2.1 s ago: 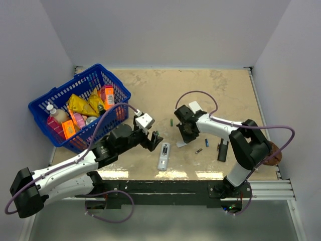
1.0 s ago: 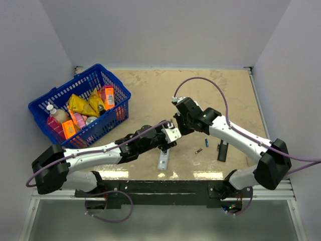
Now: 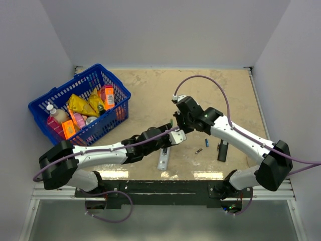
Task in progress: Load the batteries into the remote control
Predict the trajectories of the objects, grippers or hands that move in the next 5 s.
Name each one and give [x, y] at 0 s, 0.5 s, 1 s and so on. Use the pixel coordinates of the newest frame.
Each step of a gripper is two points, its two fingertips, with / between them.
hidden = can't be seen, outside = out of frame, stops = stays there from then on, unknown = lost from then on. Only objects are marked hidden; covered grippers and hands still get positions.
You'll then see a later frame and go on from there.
small light grey battery cover: hidden hidden hidden [164, 119] [165, 119] [164, 121] [166, 122] [166, 122] [167, 120] [167, 116] [181, 110]
robot's left gripper: [171, 127]/[175, 135] [172, 129]/[174, 135] [172, 129]/[174, 133] [163, 118]/[167, 122] [167, 118]/[169, 123] [168, 120]/[168, 126] [169, 120]/[169, 127] [170, 120]/[170, 126] [170, 120]/[170, 126] [169, 114]/[172, 128] [156, 123]/[169, 131]
robot's right gripper: [179, 130]/[179, 130] [178, 130]/[178, 130] [174, 127]/[181, 124] [174, 115]/[184, 107] [173, 124]/[179, 106] [170, 128]/[172, 109] [169, 127]/[169, 112] [170, 127]/[169, 113] [168, 125]/[167, 113] [167, 119]/[167, 113] [178, 104]/[182, 101]

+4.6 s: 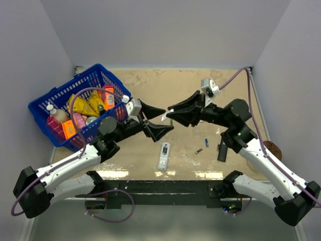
light grey remote control: [164, 156] [164, 156] [164, 156] [166, 157] hidden [174, 157] stops
small light grey battery cover: [167, 115] [184, 110] [196, 118] [196, 127] [197, 129] [193, 133] hidden hidden hidden hidden hidden
robot's left gripper: [165, 111]/[173, 126] [153, 133]/[167, 139] [156, 155]/[171, 160] [163, 163]/[171, 165] [172, 163]/[185, 166] [162, 153]/[173, 153] [143, 150]/[149, 149] [147, 149]/[153, 149] [140, 145]/[148, 144] [136, 145]/[144, 144] [136, 145]/[144, 144]
robot's right gripper: [167, 113]/[168, 108] [185, 105]/[189, 103] [195, 113]/[199, 111] [195, 121]/[199, 120] [196, 123]/[200, 122] [187, 129]/[191, 127] [168, 146]/[170, 142] [167, 153]/[168, 149] stops

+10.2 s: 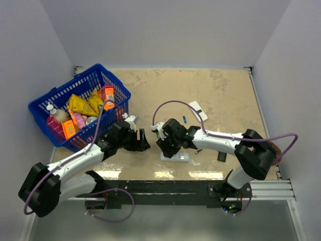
robot's left gripper: [139, 145]/[149, 146] [138, 145]/[149, 146] [139, 143]/[150, 145] [148, 145]/[158, 148] [157, 150]/[164, 153] [158, 152]/[164, 155] [161, 153]/[164, 154] [162, 154]/[163, 154] [159, 148]/[164, 150] [160, 151]/[166, 154] [161, 154]/[166, 156]
robot's right gripper: [165, 156]/[168, 151] [162, 153]/[164, 151] [163, 151]/[168, 147] [171, 149]/[180, 143] [183, 159]/[191, 157] [182, 159]/[190, 157] [182, 159]/[189, 157] [182, 159]/[189, 158] [181, 156]/[189, 154] [181, 149]/[190, 148] [183, 148]/[191, 146]

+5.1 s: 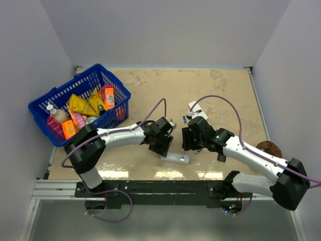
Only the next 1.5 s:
robot's left gripper: [159, 153]/[166, 156] [136, 115]/[152, 115] [88, 85]/[108, 81] [68, 88]/[89, 81]
robot's right gripper: [183, 146]/[192, 144] [194, 120]/[211, 120] [230, 99]/[251, 106] [240, 95]/[263, 101]

